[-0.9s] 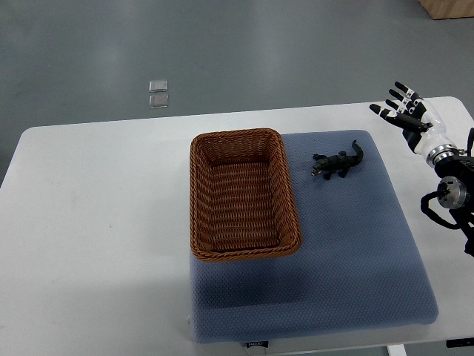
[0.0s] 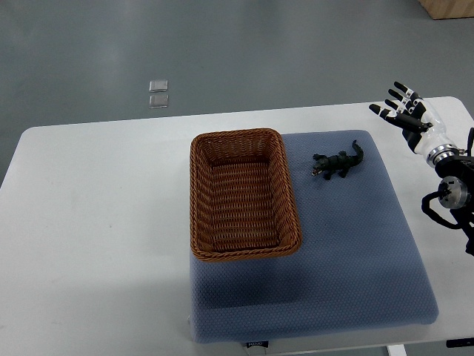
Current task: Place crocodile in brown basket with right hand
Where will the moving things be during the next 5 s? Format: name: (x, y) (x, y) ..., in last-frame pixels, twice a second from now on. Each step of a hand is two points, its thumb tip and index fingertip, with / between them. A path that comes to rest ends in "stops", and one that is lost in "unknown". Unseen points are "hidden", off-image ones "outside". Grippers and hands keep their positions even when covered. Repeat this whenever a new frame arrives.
white five-fingered robot hand: (371, 107)/(396, 84) (372, 104)/(396, 80) (372, 103)/(397, 79) (374, 102)/(396, 77) (377, 92)/(393, 64) (343, 131)/(341, 85) (342, 166)/(320, 121) (346, 181)/(316, 139) (347, 179)/(318, 139) (346, 179)/(318, 145) (347, 180)/(317, 151)

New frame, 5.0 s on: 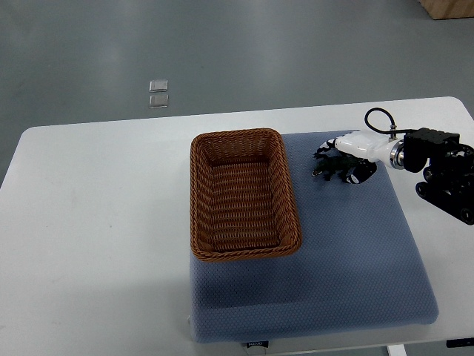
dark toy crocodile: (338, 162) (337, 162) (336, 163) (337, 157) (335, 140) (300, 120) (245, 122) (225, 154) (209, 180) stops
white five-fingered robot hand: (347, 180)/(317, 151) (346, 181)/(321, 152) (346, 179)/(324, 153) (351, 171)/(332, 147) (351, 154)/(334, 129) (318, 133)/(299, 107) (269, 132)/(243, 103) (260, 158)/(227, 123) (257, 172)/(217, 132) (290, 127)/(270, 75) (330, 101)/(342, 62)

